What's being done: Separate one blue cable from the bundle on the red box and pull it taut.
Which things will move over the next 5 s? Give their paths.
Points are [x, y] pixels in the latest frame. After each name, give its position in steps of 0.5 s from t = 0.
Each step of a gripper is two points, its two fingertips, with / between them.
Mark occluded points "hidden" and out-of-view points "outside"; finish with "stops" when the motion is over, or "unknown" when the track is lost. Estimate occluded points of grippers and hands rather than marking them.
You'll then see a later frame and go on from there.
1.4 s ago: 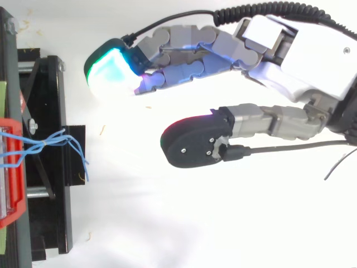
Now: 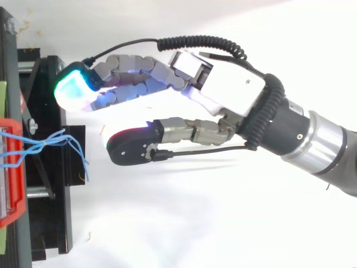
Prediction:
blue cable: [46, 143] [43, 150] [41, 157] [43, 155] [51, 151] [59, 154] [66, 159] [74, 164] [85, 163] [81, 157] [84, 153]
blue cable: [52, 142] [52, 158] [51, 174] [51, 175] [53, 176] [54, 180] [54, 184] [54, 189] [54, 186] [49, 171] [49, 155]
blue cable: [33, 149] [34, 158] [35, 167] [36, 169] [42, 170] [44, 175] [45, 179] [46, 184] [46, 184] [40, 171] [36, 159]
robot gripper with glowing fingertips: [107, 139]/[69, 107] [90, 157]/[55, 137] [74, 174]/[42, 167] [71, 174]/[39, 171] [81, 178]/[53, 175] [84, 184]/[59, 180] [86, 190]/[63, 185] [88, 196]/[67, 190] [92, 195]/[75, 189] [101, 191]/[85, 184] [105, 166]/[89, 178]

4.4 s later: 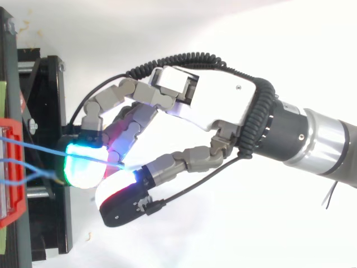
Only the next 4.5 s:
blue cable: [81, 157] [84, 156] [85, 142] [88, 131] [91, 128] [94, 128] stops
blue cable: [49, 175] [49, 155] stops
blue cable: [41, 174] [36, 159] [35, 159] [35, 159] [39, 158] [43, 158] stops
robot gripper with glowing fingertips: [99, 197]/[84, 184] [106, 168]/[89, 181] [100, 156]/[89, 168] [96, 147]/[90, 157] [99, 143]/[97, 152] [104, 141]/[104, 149] stops

